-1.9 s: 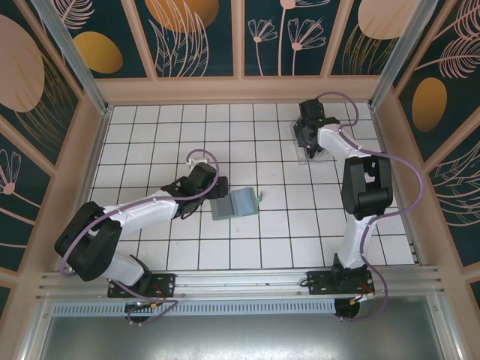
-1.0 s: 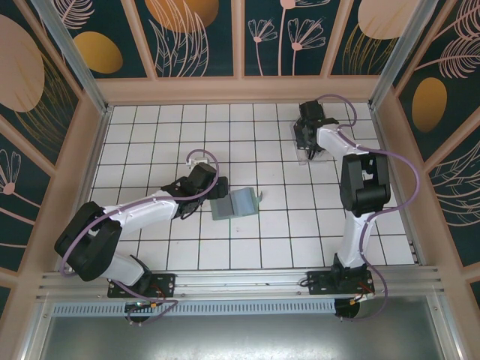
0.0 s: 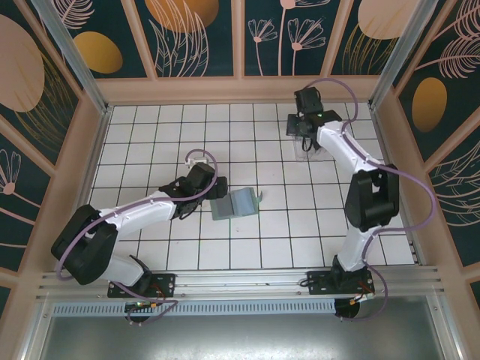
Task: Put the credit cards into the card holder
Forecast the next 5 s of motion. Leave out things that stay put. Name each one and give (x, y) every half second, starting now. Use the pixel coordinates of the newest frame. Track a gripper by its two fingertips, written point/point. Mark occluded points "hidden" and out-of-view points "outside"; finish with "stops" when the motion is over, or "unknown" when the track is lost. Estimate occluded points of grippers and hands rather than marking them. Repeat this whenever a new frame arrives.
robot's left gripper: (195, 183)/(221, 182) (193, 196)/(218, 196) (195, 199)/(220, 200) (192, 204)/(217, 205) stops
robot's right gripper: (297, 126)/(297, 126) (255, 175)/(255, 175) (244, 196)/(244, 196) (247, 196)/(247, 196) (245, 199)/(245, 199) (243, 199)/(243, 199) (242, 201)/(242, 201) stops

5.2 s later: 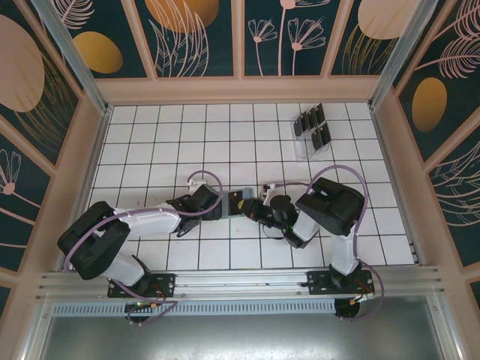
robot's left gripper: (189, 205)/(214, 205) (189, 205)/(214, 205) (189, 205)/(214, 205) (189, 205)/(215, 205) (183, 200)/(208, 197) (181, 207)/(206, 205) (180, 211)/(205, 209) (180, 209)/(205, 208) (181, 204)/(207, 203) (180, 193)/(205, 192) (178, 203)/(204, 202)
robot's right gripper: (240, 203)/(240, 203) (239, 204)/(239, 204) (237, 204)/(237, 204) (232, 200)/(237, 202) (231, 194)/(241, 196) (235, 193)/(247, 195) (229, 195)/(240, 195) (223, 204)/(236, 203) (231, 194)/(245, 194) (229, 198)/(241, 197) (227, 200)/(240, 200)

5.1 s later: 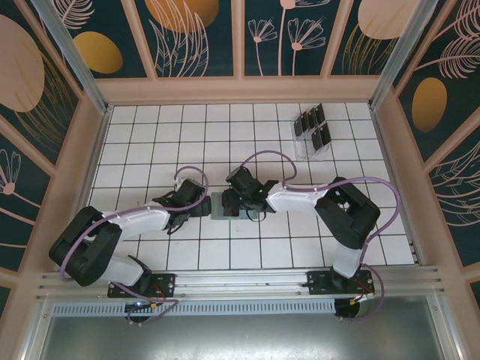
black credit card: (231, 205) (231, 205) (228, 205) (224, 206) (223, 207) stops
robot's right gripper: (227, 200)/(240, 200) (229, 200)/(242, 200) (224, 200)/(237, 200) (218, 201)/(230, 201) (220, 201)/(232, 202) (219, 203)/(230, 204) (218, 205)/(230, 206) (214, 207)/(225, 208) (216, 193)/(228, 194) (231, 193)/(243, 192) (233, 198)/(245, 196)

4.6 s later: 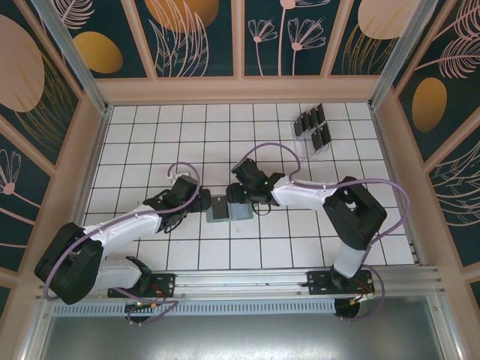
robot's left gripper: (179, 199)/(204, 195) (182, 199)/(207, 196) (190, 206)/(215, 204) (198, 210)/(223, 210) (204, 209)/(229, 209) (202, 209)/(227, 209) (202, 209)/(227, 209) (202, 209)/(227, 209) (202, 209)/(227, 209) (201, 209)/(227, 209) (197, 210)/(222, 210)
robot's right gripper: (232, 194)/(243, 193) (231, 197)/(243, 196) (225, 194)/(235, 196) (225, 194)/(235, 197) (225, 194)/(235, 197) (226, 194)/(236, 197) (234, 191)/(244, 194) (232, 197)/(242, 200) (231, 197)/(240, 200) stops

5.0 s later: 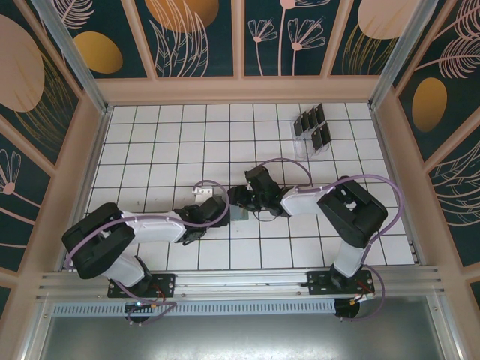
robot's left gripper: (197, 210)/(222, 210) (196, 211)/(221, 210) (195, 211)/(221, 210) (188, 206)/(214, 204) (178, 202)/(204, 197) (182, 205)/(208, 202) (185, 189)/(211, 187) stops
robot's right gripper: (228, 198)/(237, 201) (228, 198)/(237, 201) (223, 196)/(232, 199) (219, 196)/(228, 198) (203, 197)/(213, 199) (227, 161)/(238, 164) (297, 132)/(308, 135) (316, 131)/(324, 133) (315, 137)/(323, 138) (315, 137)/(319, 138) (316, 134)/(320, 135)

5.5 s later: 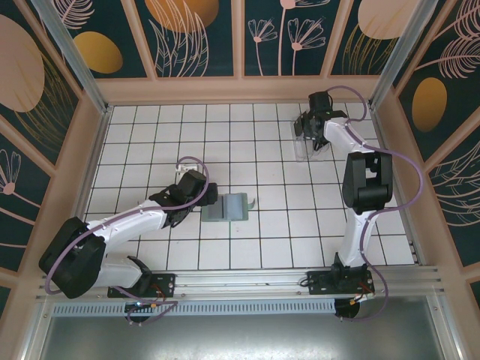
black credit card: (317, 139) hidden hidden (247, 174) (228, 196) (229, 200) (233, 203) (237, 206) (238, 202) (236, 200) (231, 201)
robot's left gripper: (184, 189)/(210, 187) (184, 189)/(210, 187) (183, 189)/(209, 187) (181, 198)/(207, 197) (180, 203)/(206, 202) (181, 204)/(207, 203) stops
robot's right gripper: (315, 134)/(318, 134) (315, 132)/(315, 132) (308, 118)/(308, 118) (248, 168)/(248, 168) (229, 190)/(229, 190) (237, 200)/(237, 200) (238, 201)/(238, 201) (240, 200)/(240, 200) (244, 194)/(244, 194) (236, 195)/(236, 195) (234, 195)/(234, 195)

